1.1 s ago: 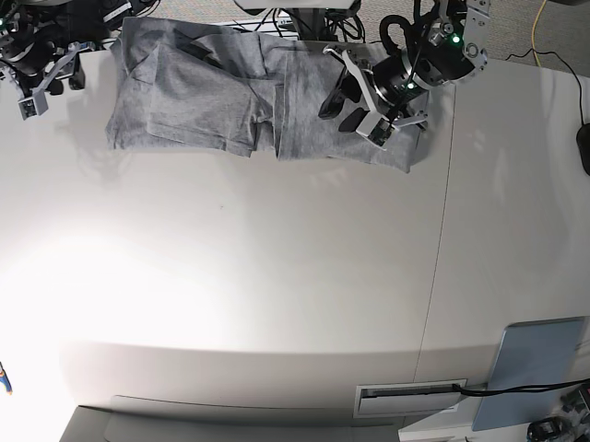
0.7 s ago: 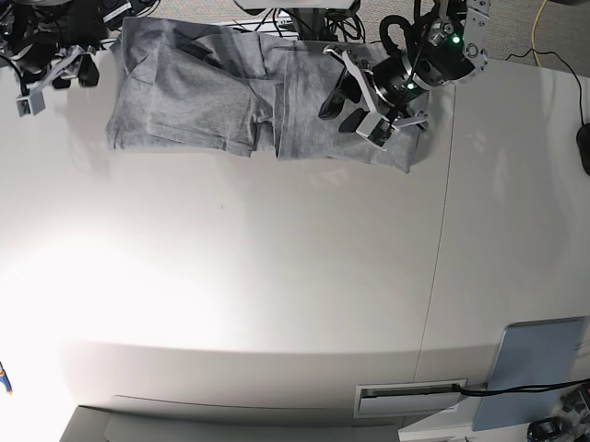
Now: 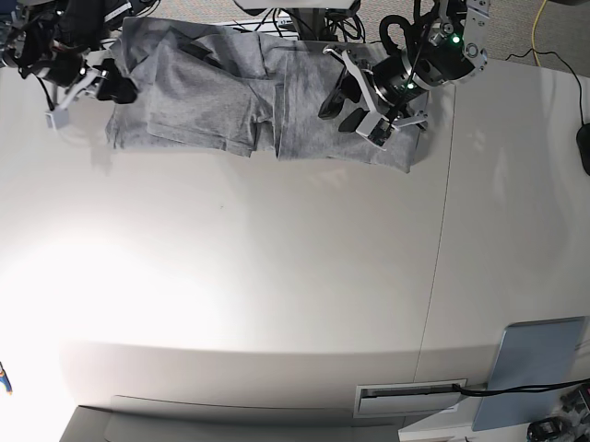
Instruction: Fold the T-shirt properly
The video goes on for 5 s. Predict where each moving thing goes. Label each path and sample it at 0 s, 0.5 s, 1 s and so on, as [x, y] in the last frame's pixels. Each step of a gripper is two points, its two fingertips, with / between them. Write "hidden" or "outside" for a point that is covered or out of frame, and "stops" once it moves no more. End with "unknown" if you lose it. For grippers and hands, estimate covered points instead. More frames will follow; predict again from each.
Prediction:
grey printed T-shirt: [264, 98] [264, 98] [224, 124] [221, 136] [250, 141] [267, 143] [279, 143] [289, 145] [289, 145] [291, 151] [308, 172]
robot's left gripper: [343, 131]/[325, 119] [343, 131]/[325, 119] [343, 131]/[325, 118] [361, 139]/[343, 129] [342, 145]/[325, 134] [342, 144]/[325, 133] [352, 143]/[335, 133] [383, 155]/[371, 148] [288, 91]/[286, 89] [304, 89]/[302, 88] [386, 169]/[384, 168]
robot's right gripper: [137, 91]/[121, 88] [174, 90]/[166, 90] [116, 141]/[114, 140] [108, 163]/[106, 163] [229, 162]/[226, 163] [310, 149]/[301, 154] [366, 130]/[349, 146] [258, 196]/[242, 203] [236, 245]/[230, 246] [235, 217]/[230, 219] [209, 173]/[204, 177]

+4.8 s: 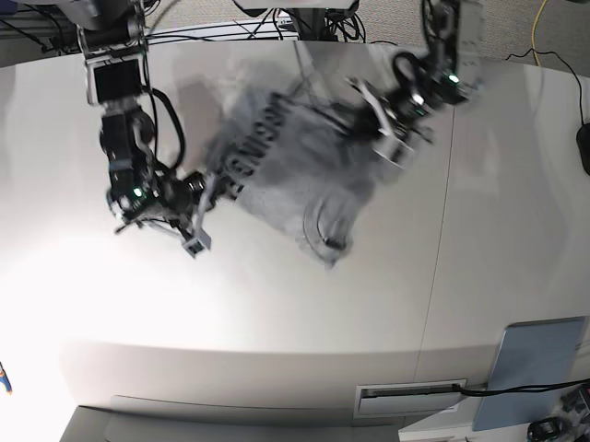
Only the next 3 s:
grey printed T-shirt: [299, 169] [322, 175] [323, 177] stops
robot's left gripper: [363, 142]/[361, 141] [389, 192]/[387, 191] [396, 174]/[394, 174] [400, 171]/[398, 171] [414, 198]/[412, 198] [448, 104]/[446, 103] outside
robot's right gripper: [210, 196]/[205, 199] [229, 141]/[224, 145] [197, 166]/[192, 169] [242, 154]/[236, 157] [241, 133]/[236, 136] [145, 71]/[138, 72] outside

